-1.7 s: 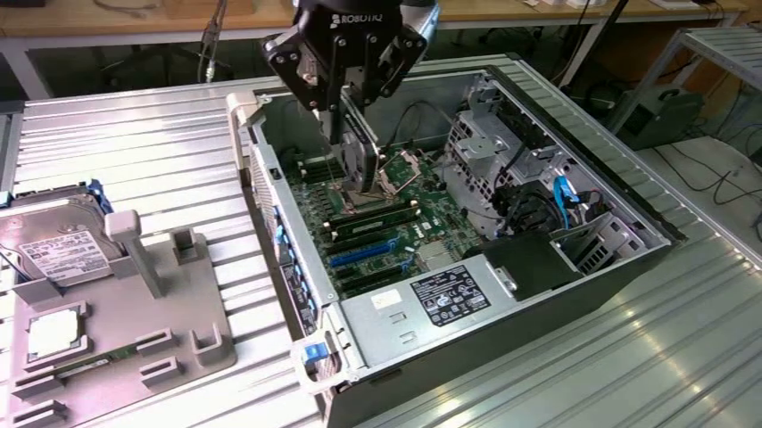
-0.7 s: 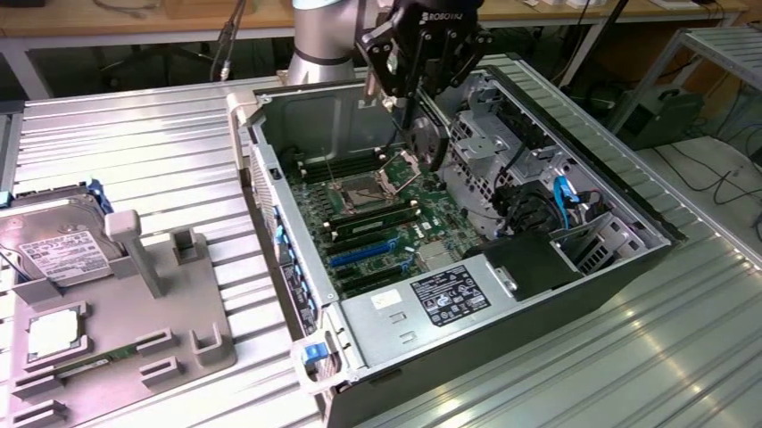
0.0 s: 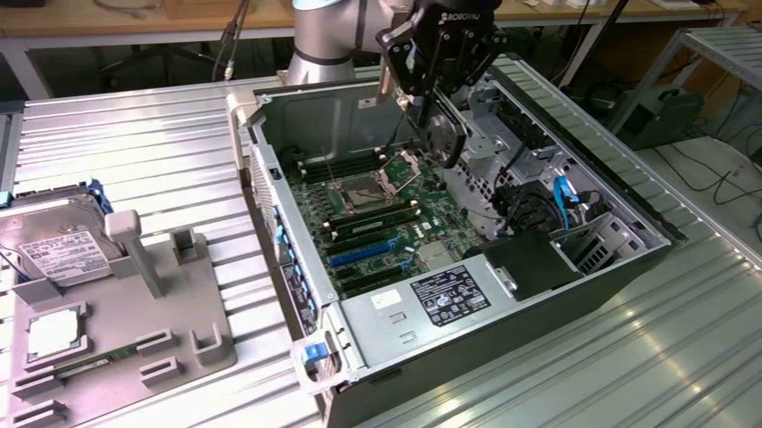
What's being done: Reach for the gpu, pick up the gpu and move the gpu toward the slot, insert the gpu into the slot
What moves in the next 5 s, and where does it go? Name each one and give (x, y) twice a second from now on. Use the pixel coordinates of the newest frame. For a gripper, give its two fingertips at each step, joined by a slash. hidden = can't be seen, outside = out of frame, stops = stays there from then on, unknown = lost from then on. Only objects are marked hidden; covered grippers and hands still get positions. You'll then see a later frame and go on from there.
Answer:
graphics card: (431, 118) (431, 118) (431, 117) (431, 117) (431, 116) (430, 115) (428, 112) (425, 110) (422, 107) stops

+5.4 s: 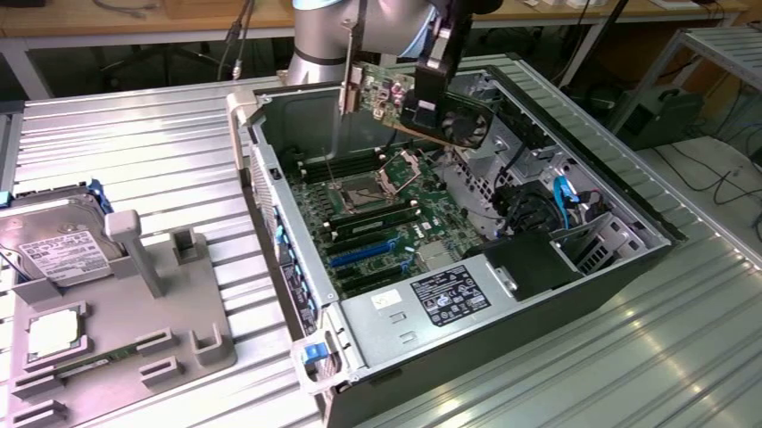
graphics card: (417, 105) (416, 105) (415, 105) (414, 105) (413, 106) (412, 107) (411, 109) (410, 111) (410, 114) (410, 117) (409, 121)

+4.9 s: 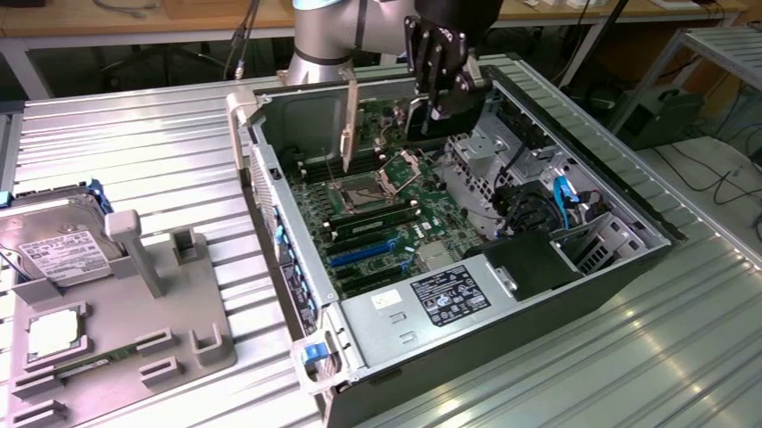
graphics card: (410, 120) (408, 126) (406, 131) (404, 136) (402, 141) (401, 144) (400, 148) (398, 151) (398, 155) stops
gripper: (423, 117)/(431, 127) (421, 122)/(428, 133) (419, 126)/(426, 137) (417, 131)/(424, 142) (416, 134)/(423, 145) (414, 140)/(421, 151) (413, 144)/(419, 155) (412, 147)/(418, 157) (411, 151)/(417, 161) stops

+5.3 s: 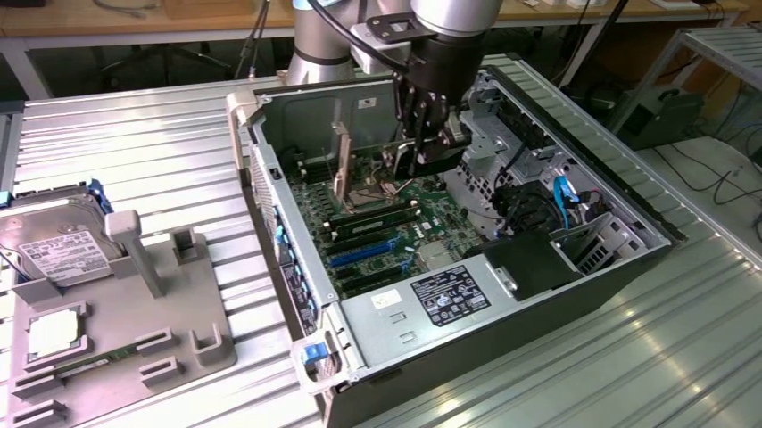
graphics card: (396, 162) (394, 164) (392, 168) (391, 169) (387, 174) (384, 177) (382, 181) (379, 184) (377, 188) (377, 191) (377, 195)
gripper: (410, 158)/(417, 168) (409, 158)/(416, 169) (404, 161)/(411, 171) (405, 162)/(411, 173) (402, 166)/(408, 177) (397, 169)/(403, 180) (396, 173)/(403, 183) (390, 177)/(397, 187) (389, 181)/(395, 192) (390, 184)/(396, 195) (388, 189)/(394, 200)

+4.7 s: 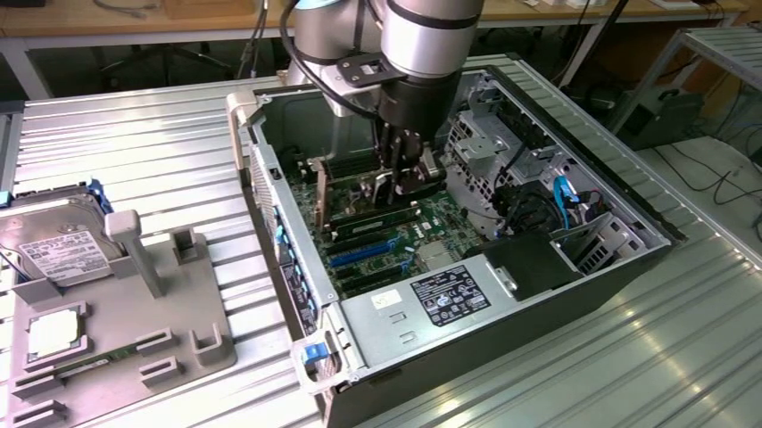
graphics card: (377, 193) (376, 196) (375, 200) (374, 203) (373, 206) (372, 209) (370, 213) (370, 215) stops
gripper: (389, 186)/(396, 197) (386, 190)/(393, 201) (386, 192)/(393, 203) (385, 195)/(391, 206) (384, 198)/(391, 209) (383, 202)/(389, 213) (381, 205)/(388, 216) (381, 208)/(387, 219) (380, 211)/(386, 222) stops

